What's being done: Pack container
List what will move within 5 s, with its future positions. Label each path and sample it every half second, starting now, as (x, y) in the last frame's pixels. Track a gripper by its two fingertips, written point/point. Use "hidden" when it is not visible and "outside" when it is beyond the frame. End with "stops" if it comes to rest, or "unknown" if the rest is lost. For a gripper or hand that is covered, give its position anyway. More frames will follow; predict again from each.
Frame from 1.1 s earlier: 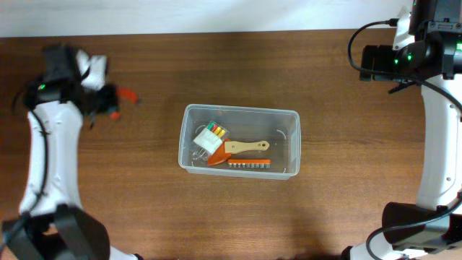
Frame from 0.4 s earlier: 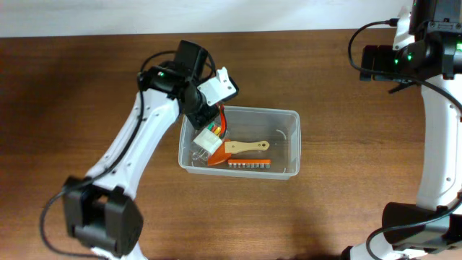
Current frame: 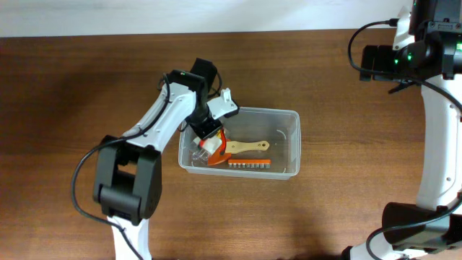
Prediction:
red-handled pliers: (215, 141) (219, 146) (236, 142) stops
robot's left gripper: (211, 133)/(213, 135) (203, 117)/(219, 136) (156, 58)/(186, 82) (95, 24)/(136, 37) (61, 65)/(109, 66) (68, 133)/(115, 127) (58, 145)/(104, 132) (69, 164)/(113, 154) (78, 188)/(121, 181) stops
robot's right gripper: (365, 67)/(409, 70) (365, 68)/(409, 70) (371, 34)/(416, 37) (378, 19)/(426, 18) (386, 62)/(435, 65) (370, 135)/(416, 143) (370, 142)/(417, 150) (370, 142)/(417, 150) (372, 144)/(419, 153) (362, 156)/(411, 162) (341, 155)/(379, 161)

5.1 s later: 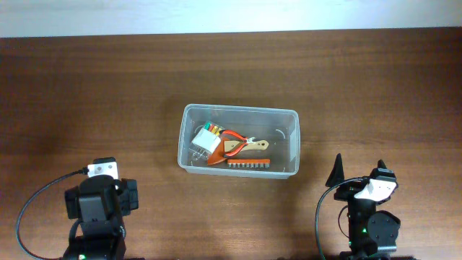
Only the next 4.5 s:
robot's left gripper: (79, 188)/(121, 181) (79, 188)/(121, 181) (79, 188)/(121, 181) (94, 178)/(138, 175) (116, 163)/(157, 165) (124, 164)/(162, 166) stops

